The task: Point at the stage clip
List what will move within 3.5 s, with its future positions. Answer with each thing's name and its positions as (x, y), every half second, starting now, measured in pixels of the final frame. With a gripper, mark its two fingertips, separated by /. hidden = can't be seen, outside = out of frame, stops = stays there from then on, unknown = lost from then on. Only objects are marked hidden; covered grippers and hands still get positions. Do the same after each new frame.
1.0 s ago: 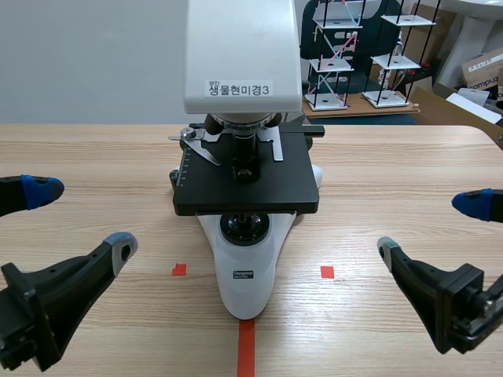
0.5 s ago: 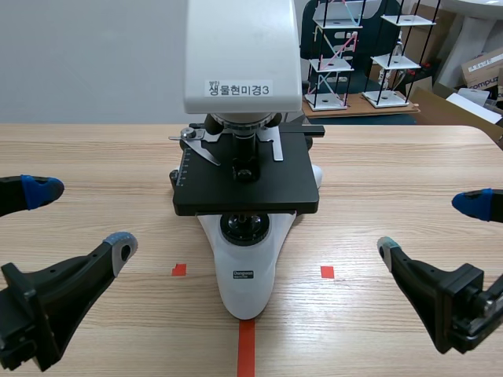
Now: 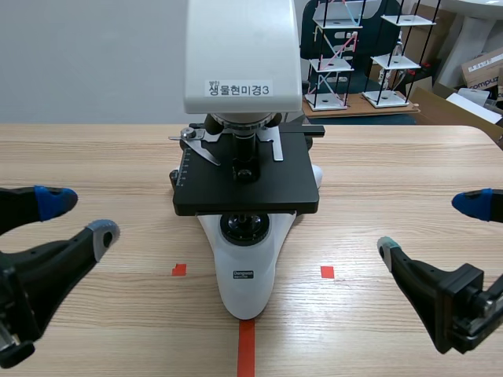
robot's left gripper: (76, 205)/(112, 232) (92, 176)/(92, 176) (134, 130)/(134, 130) (168, 122)/(168, 122) (168, 122)/(168, 122) (168, 122)/(168, 122) stops

